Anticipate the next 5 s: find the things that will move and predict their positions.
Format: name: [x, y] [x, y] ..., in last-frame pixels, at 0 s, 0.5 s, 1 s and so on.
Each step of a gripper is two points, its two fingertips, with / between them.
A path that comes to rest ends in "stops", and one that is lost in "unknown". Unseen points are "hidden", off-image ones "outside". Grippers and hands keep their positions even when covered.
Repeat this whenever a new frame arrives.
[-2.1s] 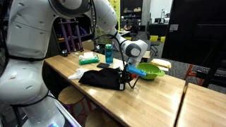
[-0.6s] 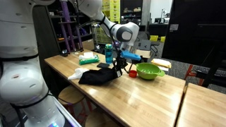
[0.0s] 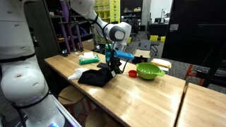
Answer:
black and white garment: [96, 76] [96, 76] [96, 76] [95, 76] [95, 75] [94, 75] [93, 76] [93, 76] [93, 74] [93, 73] [92, 72]
gripper: [111, 73]/[110, 73] [106, 74]/[105, 74] [101, 73]/[100, 73] [98, 71]/[97, 71] [95, 69]/[94, 69] [93, 70]/[92, 70] [96, 72]/[96, 72] [95, 72]/[94, 72] [93, 69]/[92, 69] [90, 67]/[89, 67] [88, 65]/[87, 66]

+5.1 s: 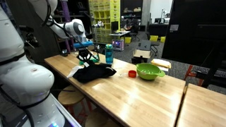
gripper: [87, 65]/[87, 66] [86, 67]/[85, 68] [89, 67]/[83, 68] [94, 56]/[84, 58] [102, 49]/[91, 50] [107, 53]/[95, 53] [109, 63]/[98, 60] [109, 67]/[99, 64] [112, 71]/[103, 69] [115, 71]/[109, 71] [116, 69]/[113, 71]

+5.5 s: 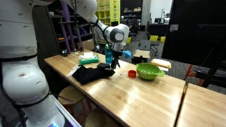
black and white garment: [91, 74] [91, 74] [91, 74] [91, 74] [91, 74] [91, 74] [90, 73] [90, 73] [89, 72] [88, 71] [87, 71]
gripper: [114, 69]/[112, 72] [115, 68]/[114, 73] [113, 69]/[112, 74] [111, 69]/[110, 75] [111, 71]/[110, 73] [110, 71]/[110, 71] [107, 67]/[107, 68] [102, 63]/[102, 63] [99, 60]/[99, 60] [95, 59]/[95, 59] [90, 57]/[90, 57]

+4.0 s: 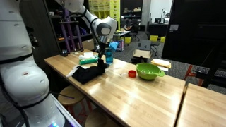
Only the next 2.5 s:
gripper: [99, 60]/[99, 60] [95, 59]/[95, 59] [90, 57]/[90, 57] [85, 57]/[85, 58] [85, 62]/[85, 62] [91, 67]/[90, 68]

